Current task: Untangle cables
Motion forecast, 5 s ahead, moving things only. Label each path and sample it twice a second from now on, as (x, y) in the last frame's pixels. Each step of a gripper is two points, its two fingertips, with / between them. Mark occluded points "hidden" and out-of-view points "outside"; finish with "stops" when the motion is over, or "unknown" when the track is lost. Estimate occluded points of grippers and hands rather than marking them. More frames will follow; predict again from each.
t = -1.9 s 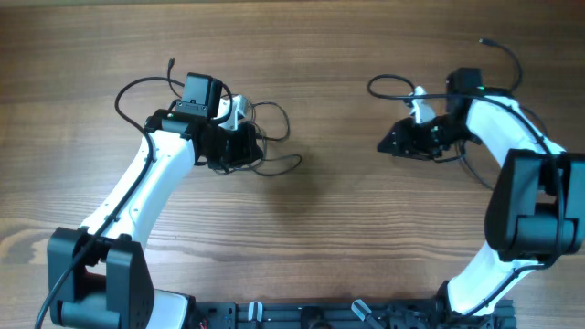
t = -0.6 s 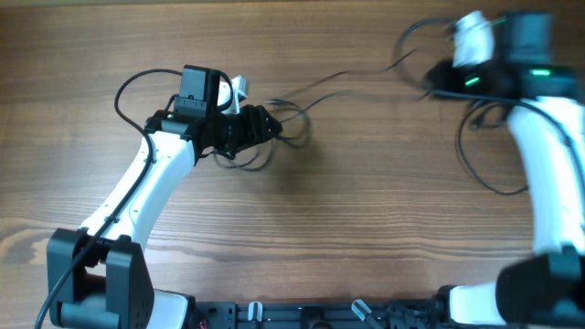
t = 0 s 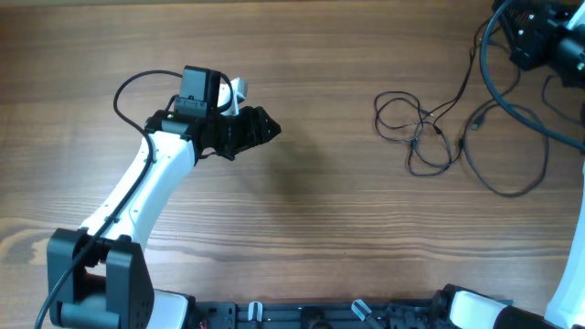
long black cable: (439, 111) (407, 117) (389, 133) (395, 135) (400, 137) (400, 136) (419, 118) (443, 95) (494, 89) (524, 111) (529, 121)
thin black USB cable: (413, 130) (395, 128) (373, 143) (374, 142) (375, 142) (375, 142) (388, 132) (403, 119) (413, 108) stops
robot's left gripper: (259, 138)/(280, 130) (261, 137)/(283, 129) (261, 136)/(283, 129) (319, 151)/(344, 153) (309, 163)/(332, 164) (306, 165)/(329, 165) (305, 167)/(329, 167) (304, 167)/(328, 168) (303, 169)/(327, 169) (303, 169)/(327, 169) (247, 160)/(270, 151)
robot's right gripper: (495, 1)/(496, 1) outside outside (507, 35)/(562, 56) (401, 91)/(427, 97) (368, 113)/(380, 117) (361, 113)/(361, 113) (436, 30)/(436, 30) (543, 54)/(544, 54) (534, 50)/(573, 81) (405, 94)/(432, 104)

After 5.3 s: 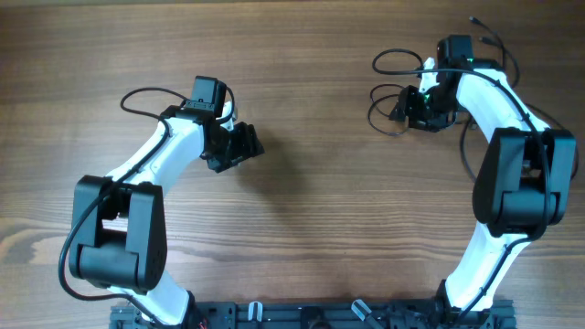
thin black USB cable: (413, 108) (341, 112) (319, 114) (328, 115) (338, 117) (324, 126) (299, 129) (275, 124) (262, 136) (303, 162) (344, 177)
robot's left gripper: (240, 161)/(263, 151) (239, 162)/(266, 150) (283, 133)/(302, 125) (282, 113)/(297, 107) (240, 123)/(240, 123) (293, 122)/(309, 121) (243, 91)/(244, 91) (272, 83)/(272, 83) (295, 82)/(295, 85) (296, 123)/(296, 124) (231, 143)/(240, 141)
robot's right gripper: (391, 117)/(410, 124) (335, 142)/(335, 142) (338, 110)/(338, 110) (336, 127)/(337, 127) (356, 112)/(356, 112) (330, 125)/(331, 125) (376, 118)/(382, 118) (340, 103)/(359, 102) (315, 89)/(331, 82) (307, 85)/(321, 81) (326, 117)/(350, 118)

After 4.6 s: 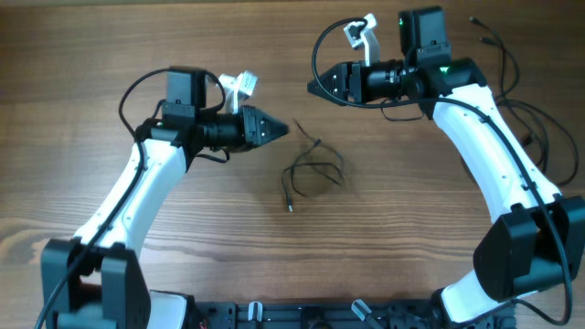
thin black USB cable: (314, 167) (352, 179) (352, 179) (352, 179) (343, 164) (310, 135) (296, 129) (293, 128) (315, 131) (347, 126) (385, 114)
robot's left gripper: (285, 130)/(288, 129) (230, 147)/(240, 143) (275, 166)/(290, 164) (304, 186)/(322, 175) (308, 150)/(308, 150) (286, 106)/(286, 106) (260, 100)/(260, 100) (259, 103)/(259, 103) (231, 112)/(231, 112) (216, 120)/(216, 120) (211, 131)/(211, 131)
robot's right gripper: (310, 88)/(326, 85) (340, 134)/(368, 135) (370, 146)/(406, 152) (375, 144)/(411, 151) (377, 146)/(417, 153) (360, 152)/(397, 159) (329, 153)/(353, 169) (323, 143)/(335, 158) (364, 159)/(365, 159) (423, 106)/(424, 106) (454, 75)/(454, 75)

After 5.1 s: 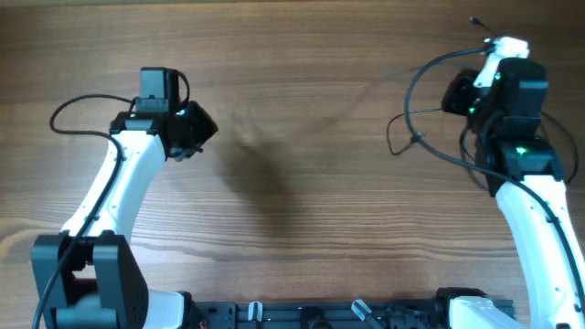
thin black USB cable: (393, 111) (494, 73) (539, 123) (543, 142) stops
robot's left gripper: (199, 139)/(214, 125) (189, 144)/(212, 123) (189, 147)/(212, 127) (189, 146)/(213, 125) (202, 140)/(246, 132) (164, 190)/(206, 169) (141, 187)/(188, 170) (144, 223)/(191, 205) stops
robot's right gripper: (466, 71)/(466, 71) outside outside (540, 92)/(557, 135) (377, 97)/(419, 96) (368, 139)/(412, 141) (415, 156)/(467, 157) (408, 156)/(459, 158) (438, 141)/(491, 148) (445, 151)/(496, 150) (411, 172)/(460, 165)

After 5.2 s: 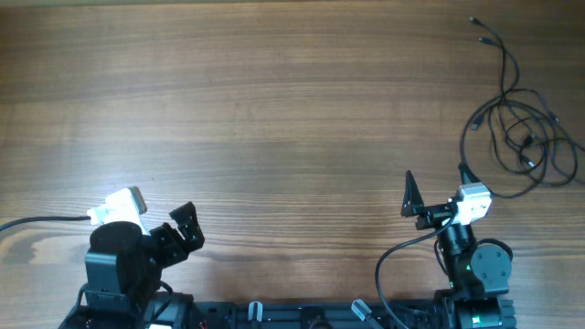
robot's left gripper: (145, 223)/(192, 205) (145, 224)/(192, 205) (145, 221)/(192, 204) (166, 168)/(211, 170) (174, 173)/(221, 178) (174, 173)/(221, 178) (174, 173)/(221, 178) (174, 173)/(220, 178) (180, 171)/(228, 182) (189, 171)/(236, 187) (188, 171)/(235, 186)

